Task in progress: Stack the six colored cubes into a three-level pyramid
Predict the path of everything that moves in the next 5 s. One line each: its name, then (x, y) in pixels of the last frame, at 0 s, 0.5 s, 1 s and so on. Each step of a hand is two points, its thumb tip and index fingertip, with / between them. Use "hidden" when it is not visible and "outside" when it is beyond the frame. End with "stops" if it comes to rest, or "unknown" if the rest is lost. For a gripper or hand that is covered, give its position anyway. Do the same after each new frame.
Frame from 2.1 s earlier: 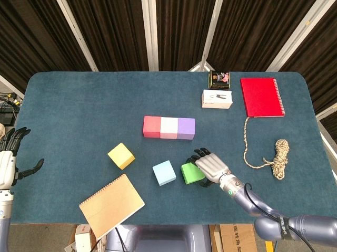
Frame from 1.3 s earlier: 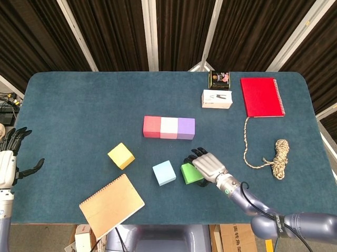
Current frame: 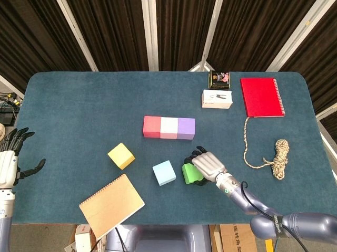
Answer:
green cube: (193, 173) (201, 165) (199, 134) (180, 118) (181, 113) (183, 116) (180, 118) (179, 119) stops
left hand: (45, 159)/(35, 132) (37, 158)/(27, 132) (26, 159)/(16, 133) stops
right hand: (195, 182)/(185, 162) (203, 175)/(193, 154) (200, 145)/(192, 122) (180, 128)/(171, 105) (178, 122)/(172, 100) (180, 123)/(175, 103) (177, 126)/(173, 105) (176, 127)/(171, 107) stops

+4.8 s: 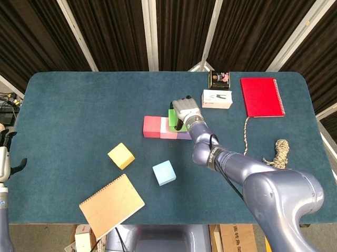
left hand: (26, 159)/(17, 132) (26, 159)/(17, 132) (26, 159)/(17, 132) (26, 159)/(17, 132) (26, 158)/(17, 132) (26, 158)/(17, 132) (26, 158)/(17, 132) (26, 158)/(16, 132) (25, 157)/(15, 131) (25, 155)/(14, 128) (33, 158)/(22, 129)
right hand: (175, 128)/(171, 108) (176, 128)/(172, 108) (176, 129)/(172, 109) (175, 129)/(171, 109) (175, 129)/(171, 109) (175, 128)/(170, 108) (175, 128)/(170, 108) (174, 130)/(169, 109) (173, 129)/(168, 107) (182, 127)/(178, 97) (230, 133)/(233, 98)

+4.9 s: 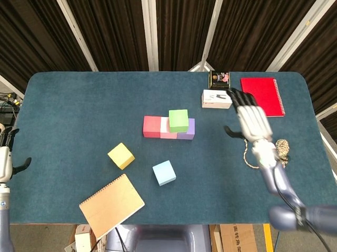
left hand: (30, 157)/(19, 129) (43, 159)/(35, 127) (60, 160)/(58, 125) (81, 162)/(85, 129) (95, 159)/(105, 129) (103, 153)/(121, 126) (106, 158)/(126, 132) (109, 165)/(130, 141) (112, 166)/(130, 146) (112, 166)/(129, 147) (111, 164)/(128, 146)
right hand: (225, 127)/(227, 91) (250, 159)/(256, 126) (260, 177)/(267, 146) (259, 180)/(266, 148) (260, 179)/(267, 148) (263, 178)/(271, 148) (266, 178)/(275, 148) stops

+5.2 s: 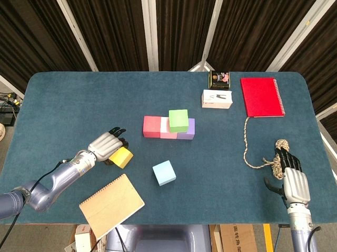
yellow cube: (120, 156) (105, 148) (93, 140) (100, 137) (102, 138) (98, 138) stops
left hand: (111, 163)/(128, 146) (97, 157)/(110, 137) (88, 151)/(96, 129) (98, 146)/(102, 125) (101, 145)/(103, 125) (97, 145)/(98, 117) (95, 145)/(100, 115) (85, 146)/(91, 115) (81, 150)/(83, 120) (90, 149)/(91, 121) (95, 147)/(96, 122)
right hand: (265, 177)/(275, 149) (263, 178)/(274, 149) (261, 180)/(270, 149) (259, 180)/(267, 150) (259, 181)/(267, 151) (258, 181)/(266, 151) (257, 181)/(265, 152) (256, 181)/(264, 152) stops

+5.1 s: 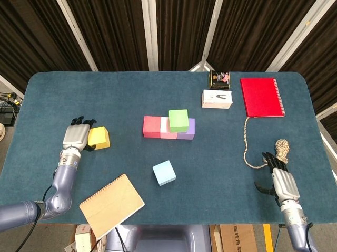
yellow cube: (98, 138) (98, 138) (98, 138) (98, 138) (98, 137) (99, 136) (101, 135) (103, 130) (118, 121) (136, 115) (143, 117)
left hand: (95, 146)/(96, 122) (94, 147)/(95, 125) (94, 146)/(94, 125) (94, 145)/(95, 125) (95, 144)/(96, 125) (96, 144)/(97, 124) (98, 142)/(100, 122) (99, 138)/(103, 119) (112, 128)/(120, 108) (130, 122)/(139, 102) (138, 124)/(146, 104)
right hand: (255, 182)/(262, 153) (256, 181)/(264, 152) (256, 181)/(263, 152) (256, 181)/(263, 152) (256, 181)/(263, 152) (256, 182)/(263, 153) (256, 182)/(263, 153) (258, 182)/(265, 153) (260, 181)/(268, 152) (261, 180)/(270, 152) (262, 179)/(271, 151)

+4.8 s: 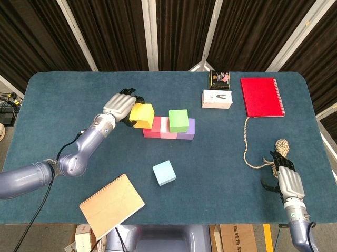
yellow cube: (142, 115) (146, 119) (151, 121) (153, 121) (156, 120) (158, 120) stops
left hand: (136, 122)/(144, 103) (141, 125)/(148, 106) (147, 128)/(154, 108) (150, 128)/(156, 108) (152, 127)/(159, 108) (154, 127)/(160, 108) stops

